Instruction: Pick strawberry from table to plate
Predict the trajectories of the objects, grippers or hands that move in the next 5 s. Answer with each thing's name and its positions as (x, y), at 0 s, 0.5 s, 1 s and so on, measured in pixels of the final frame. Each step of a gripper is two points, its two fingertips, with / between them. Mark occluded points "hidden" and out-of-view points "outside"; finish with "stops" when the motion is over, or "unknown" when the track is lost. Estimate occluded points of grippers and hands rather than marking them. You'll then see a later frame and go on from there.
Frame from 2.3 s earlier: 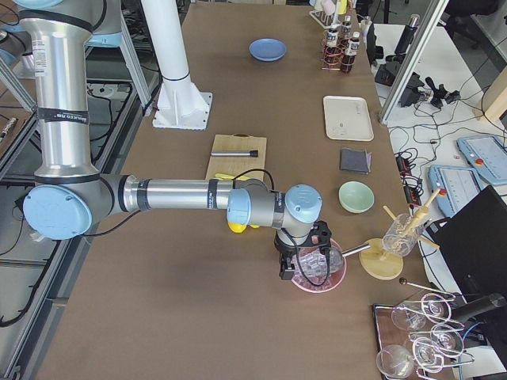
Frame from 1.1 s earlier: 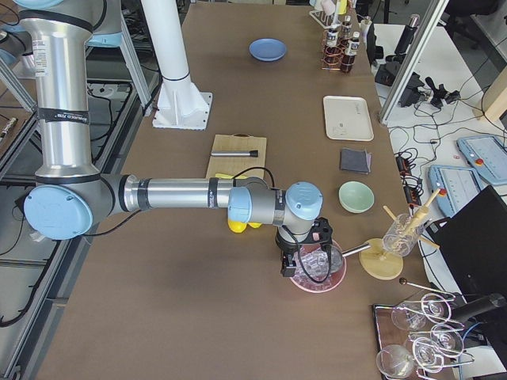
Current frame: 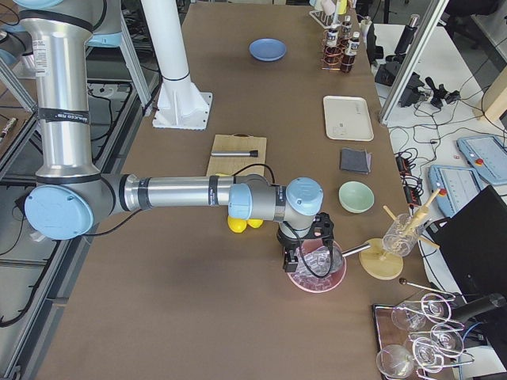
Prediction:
blue plate: (268, 49) (268, 49) (268, 49) (268, 49) (268, 49) (268, 49) (268, 49) (267, 50) (267, 52) (277, 66) (287, 81)
robot's left gripper: outside outside outside outside (292, 7)/(287, 12) (282, 26)/(278, 30) (275, 36)/(271, 39) (273, 40)/(271, 42) (272, 43)/(272, 43) (284, 44)/(284, 44) (294, 63)/(294, 63)
robot's right gripper: (283, 240)/(286, 267) (283, 240)/(286, 267) (287, 228)/(292, 255) (295, 207)/(300, 233) (294, 194)/(297, 218) (291, 188)/(296, 211) stops

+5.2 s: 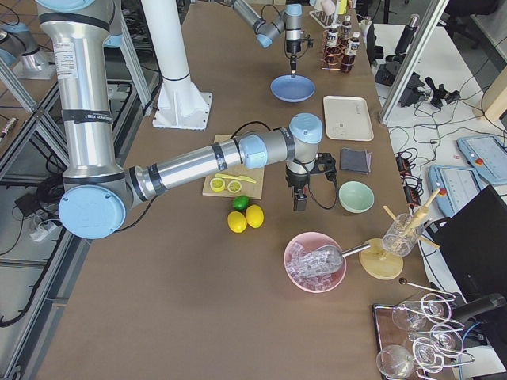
blue plate: (292, 88) (289, 98) (285, 108) (284, 113) stops
red strawberry: hidden hidden hidden hidden hidden hidden (302, 190) (302, 190) (302, 190) (302, 188) (304, 177)
robot's left gripper: (293, 77)/(293, 77) (290, 92)/(290, 92) (285, 98)/(285, 99) (286, 95)/(286, 96) (289, 67)/(285, 73) (299, 29)/(293, 36) (295, 11)/(289, 17) (290, 6)/(285, 12) stops
robot's right gripper: (292, 188)/(297, 210) (292, 188)/(297, 210) (291, 188)/(296, 211) (292, 186)/(296, 209) (295, 181)/(297, 201) (298, 174)/(301, 193) (304, 175)/(305, 194) (307, 180)/(307, 198) (306, 181)/(306, 197) (304, 185)/(304, 196) (307, 177)/(307, 183)

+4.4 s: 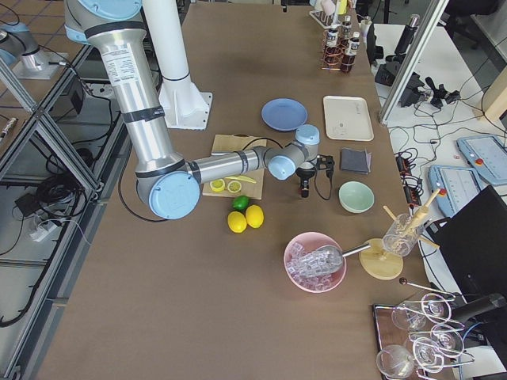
red strawberry: (302, 190) (304, 180) (300, 161) (294, 142) (289, 123) (285, 117) stops
robot's right gripper: (305, 184)/(305, 197) (306, 181)/(306, 187) (310, 152)/(308, 157) (301, 125)/(298, 130) (290, 117)/(287, 121) (286, 113)/(283, 117) (286, 115)/(282, 121) (292, 108)/(286, 119) (307, 108)/(301, 120) (328, 130)/(325, 144) (329, 166)/(332, 185)

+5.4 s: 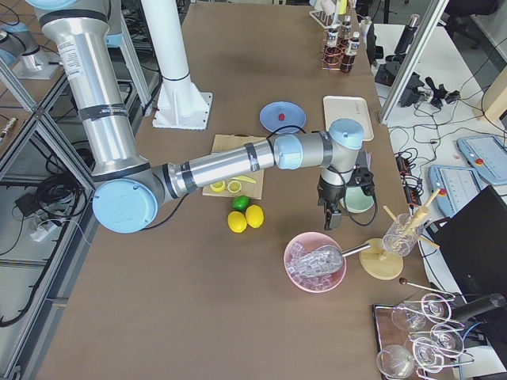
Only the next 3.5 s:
robot's left gripper: outside/(280, 5) outside stops
robot's right gripper: (322, 205)/(328, 227) (300, 245)/(304, 272) (287, 256)/(289, 284) stops

